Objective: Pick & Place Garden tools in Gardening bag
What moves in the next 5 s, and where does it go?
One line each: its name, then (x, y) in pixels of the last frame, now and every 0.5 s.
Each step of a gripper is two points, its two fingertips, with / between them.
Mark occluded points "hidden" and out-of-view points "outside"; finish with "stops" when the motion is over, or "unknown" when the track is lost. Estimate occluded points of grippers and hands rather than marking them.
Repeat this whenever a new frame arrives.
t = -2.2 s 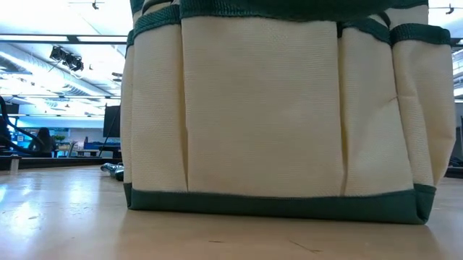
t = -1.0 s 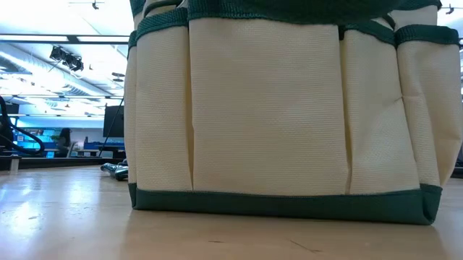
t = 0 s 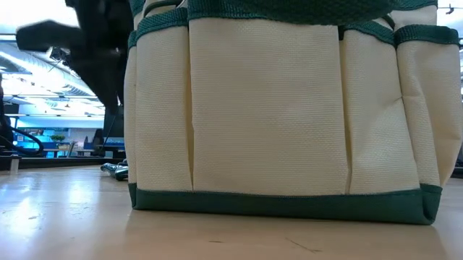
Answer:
green-handled pruning shears: (126, 171) (126, 171) (126, 171) (125, 171) (113, 170) hidden hidden hidden hidden hidden hidden
left gripper: (114, 114)/(130, 113) (126, 142)/(143, 139) (134, 154)/(151, 152) (129, 171)/(141, 169) (118, 173)/(129, 171) outside outside outside outside outside outside

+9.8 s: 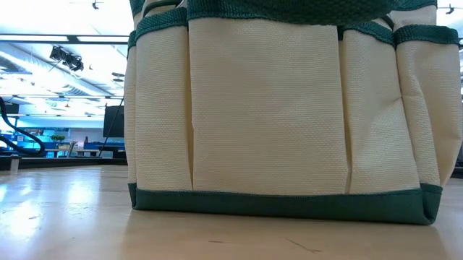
beige and green canvas gardening bag: (291, 105) (289, 105) (281, 105) (287, 104) (293, 104) stops
left gripper: outside outside outside outside outside outside (162, 89)/(182, 85) (157, 115)/(179, 112) (152, 141)/(175, 139) (147, 152)/(170, 150) (149, 167)/(168, 165)

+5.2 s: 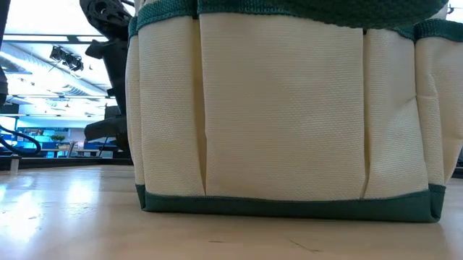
wooden-handled metal hand rake: hidden hidden hidden (150, 168) (131, 149) (127, 111) (148, 45) (159, 1) hidden hidden hidden
left gripper: (150, 173)/(167, 171) (153, 174)/(163, 173) (154, 174)/(161, 173) (150, 170)/(157, 168) (123, 152)/(131, 149) (118, 114)/(126, 110) (147, 45)/(153, 41) outside outside outside outside

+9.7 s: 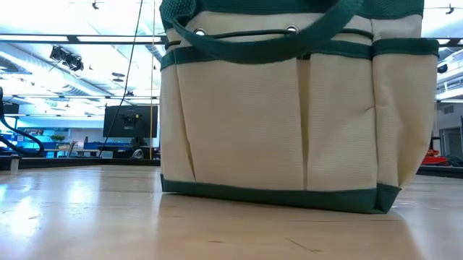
left gripper: outside outside outside outside outside outside outside outside (182, 71)/(207, 63) (175, 103)/(202, 95) (170, 142)/(197, 135)

